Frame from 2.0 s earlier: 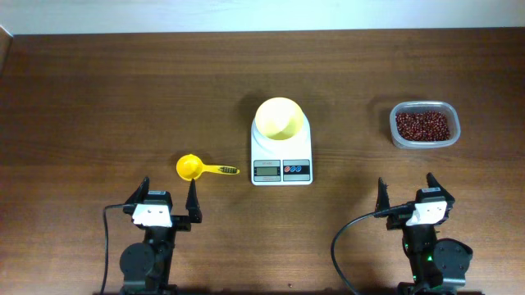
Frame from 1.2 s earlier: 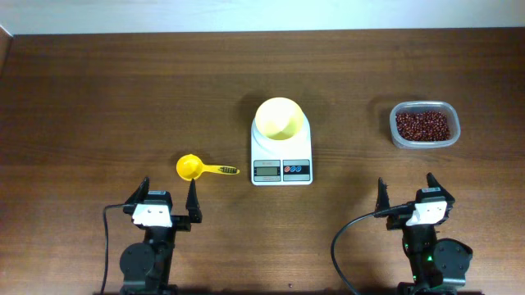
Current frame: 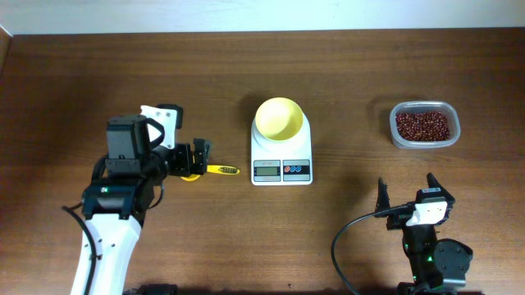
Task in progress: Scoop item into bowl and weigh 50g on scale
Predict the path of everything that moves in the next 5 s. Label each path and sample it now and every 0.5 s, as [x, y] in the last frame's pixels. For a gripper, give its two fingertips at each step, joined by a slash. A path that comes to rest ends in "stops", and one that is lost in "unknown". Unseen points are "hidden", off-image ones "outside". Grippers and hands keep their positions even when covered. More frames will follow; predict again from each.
yellow measuring scoop: [203, 168] [203, 168] [200, 160] [198, 152] [200, 144] [201, 143] [201, 143] [202, 142] [227, 144] [252, 147] [266, 150]
robot's left gripper: [169, 140]/[208, 144] [165, 166]/[200, 148] [181, 187]/[191, 170] [183, 171]/[183, 171] [180, 153]/[180, 153] [181, 148]/[181, 148] [181, 147]/[181, 147] [182, 147]/[182, 147] [221, 145]/[221, 145] [244, 145]/[244, 145] [255, 149]/[255, 149]
robot's right gripper: [381, 178]/[427, 174] [381, 178]/[427, 174] [381, 178]/[427, 174] [381, 178]/[427, 174] [381, 178]/[427, 174] [363, 185]/[404, 172] [354, 172]/[384, 159] [342, 142]/[354, 134] [277, 156]/[293, 149] [268, 156]/[280, 152] [271, 157]/[279, 156]

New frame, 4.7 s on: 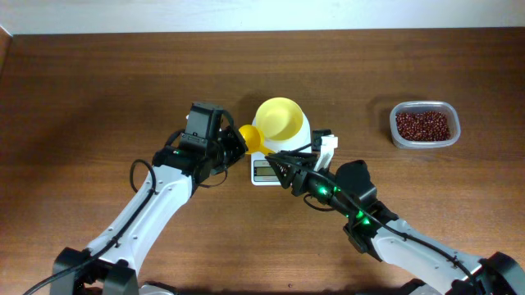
yellow measuring scoop: [262, 147] [269, 151] [272, 153] [272, 153] [273, 154] [287, 134] [313, 122] [339, 117] [339, 118] [354, 106] [375, 100]
robot's left gripper: [244, 145]/[244, 145] [255, 150]/[255, 150] [255, 152]/[255, 152] [255, 152]/[255, 152] [247, 155]/[268, 143] [231, 127]/[262, 114] [221, 122]/[252, 108] [219, 129]/[250, 114] [219, 135]/[250, 120] [206, 154]/[240, 141] [202, 145]/[237, 131]
robot's right gripper: [269, 156]/[280, 153] [271, 157]/[278, 156] [274, 158]/[277, 157] [276, 158]/[276, 158] [275, 159]/[275, 159] [284, 141]/[284, 141] [333, 120]/[333, 120] [346, 121]/[346, 121] [343, 128]/[343, 128] [353, 110]/[354, 110] [384, 110]/[384, 111]

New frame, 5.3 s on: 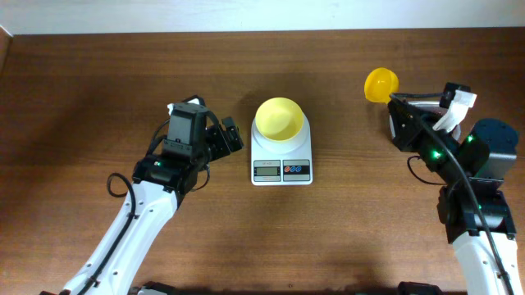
yellow measuring scoop: [390, 97] [397, 99] [417, 109] [417, 106] [418, 101] [423, 89] [423, 80] [423, 89] [435, 106] [424, 111] [430, 111]
robot's left gripper: [202, 142]/[237, 128] [207, 139]/[243, 132] [266, 153]/[281, 157] [289, 165]/[289, 165] [292, 165]/[292, 165] [286, 161]/[286, 161] [180, 89]/[216, 95] [181, 99]/[222, 108] [207, 118]/[242, 143] [215, 120]/[246, 150] [219, 122]/[247, 155]
robot's right gripper: [392, 102]/[392, 102] [397, 103]/[398, 103] [415, 115]/[415, 115] [415, 110]/[416, 110] [415, 109]/[415, 109] [416, 107]/[416, 107] [419, 82]/[420, 82] [404, 95]/[404, 95] [434, 106]/[434, 106] [423, 113]/[424, 113] [429, 114]/[429, 114]

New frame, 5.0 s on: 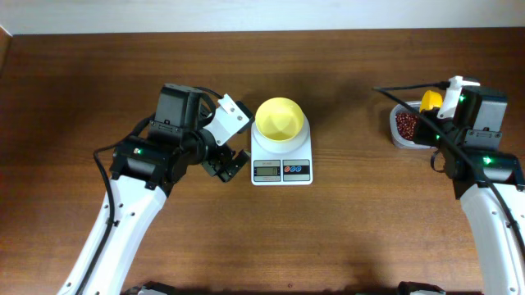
yellow measuring scoop: [430, 111] [430, 121] [427, 125] [426, 127] [425, 130] [431, 133] [433, 132] [437, 129] [434, 124] [425, 114] [380, 104]
robot's right gripper: [429, 114]/[429, 114] [439, 124]/[439, 124] [424, 134]/[424, 134] [413, 131]/[413, 132] [417, 133]/[417, 133] [431, 136]/[431, 136] [435, 134]/[435, 134] [442, 131]/[442, 131] [439, 126]/[439, 126] [436, 121]/[436, 121] [389, 96]/[389, 96]

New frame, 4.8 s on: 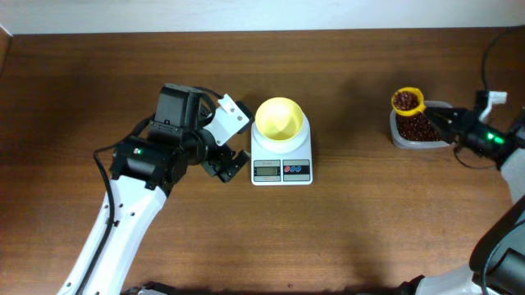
yellow measuring scoop: [418, 107] [323, 100] [301, 107] [297, 110] [297, 109] [298, 108] [300, 103] [301, 100] [300, 100] [298, 100] [294, 102]
robot's right gripper: [424, 111]/[424, 111] [331, 101]/[331, 101] [307, 108]/[307, 108] [300, 109]/[300, 109] [301, 112]/[301, 112] [303, 111]/[303, 111] [305, 108]/[305, 108] [306, 104]/[306, 104] [305, 105]/[305, 104] [302, 109]/[302, 109] [299, 106]/[299, 105]

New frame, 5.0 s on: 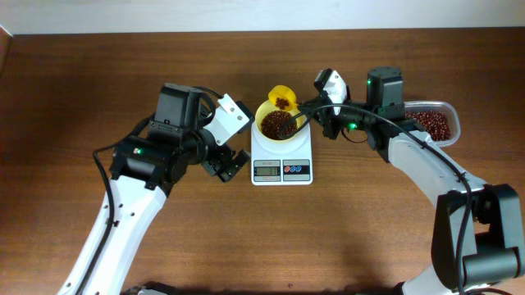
yellow measuring scoop: [294, 102] [295, 104] [351, 105] [408, 106] [436, 112] [423, 127] [426, 133] [436, 132] [418, 120] [355, 115] [307, 111]
robot's right gripper: [299, 106]/[299, 105] [300, 109]/[300, 108] [296, 103]/[296, 103] [371, 96]/[371, 96] [440, 123]/[440, 123] [414, 132]/[414, 132] [427, 135]/[427, 135] [442, 133]/[442, 133] [436, 121]/[436, 121] [356, 108]/[356, 108] [309, 113]/[309, 113]

